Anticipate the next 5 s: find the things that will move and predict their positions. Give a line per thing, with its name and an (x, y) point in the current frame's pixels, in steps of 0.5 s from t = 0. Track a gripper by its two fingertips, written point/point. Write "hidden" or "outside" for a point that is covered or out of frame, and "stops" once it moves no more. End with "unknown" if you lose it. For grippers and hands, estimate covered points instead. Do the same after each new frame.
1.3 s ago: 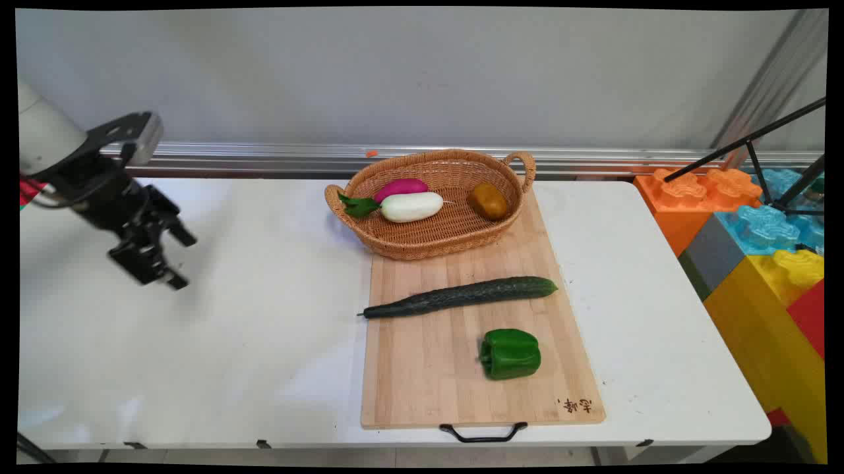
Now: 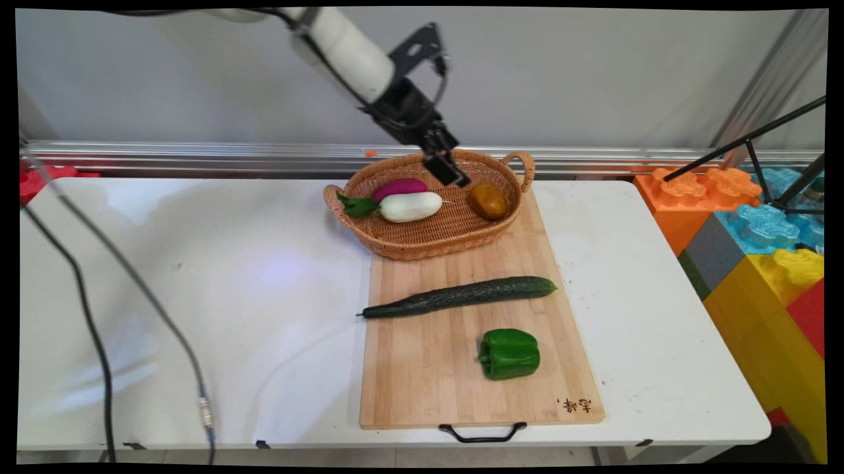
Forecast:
brown potato: (488, 201) (488, 201) (488, 201) (490, 201) (489, 197) (484, 193) (483, 192) (482, 188) (482, 181) (481, 174) (472, 180)
black two-finger gripper: (463, 183)/(460, 169) (483, 192)/(480, 175) (491, 206)/(488, 185) (495, 216)/(492, 190) (493, 218)/(488, 188) (486, 219)/(482, 186) (482, 220)/(480, 186) (481, 215)/(480, 183) (481, 207)/(479, 177) (481, 199)/(479, 171) (473, 206)/(471, 176)

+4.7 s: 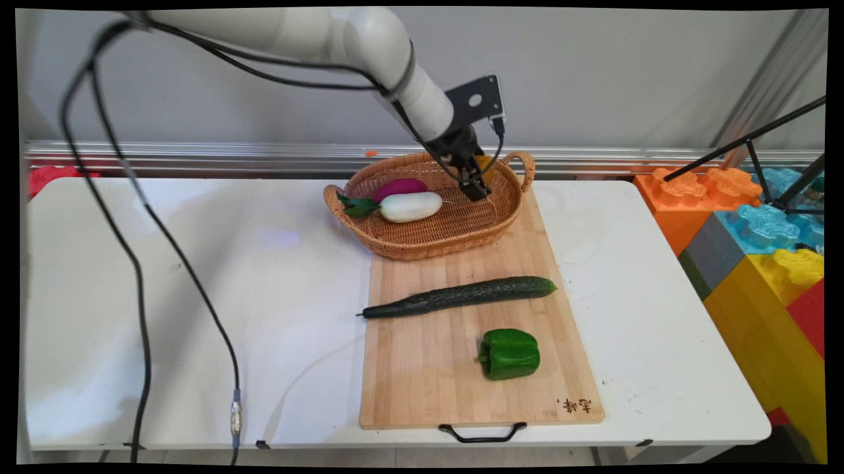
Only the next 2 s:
brown potato: (480, 170) (465, 189) (425, 257) (415, 310) (425, 332)
black two-finger gripper: (480, 198)/(477, 167) (467, 214)/(466, 183) (423, 279)/(426, 246) (413, 333)/(419, 298) (423, 357)/(427, 320)

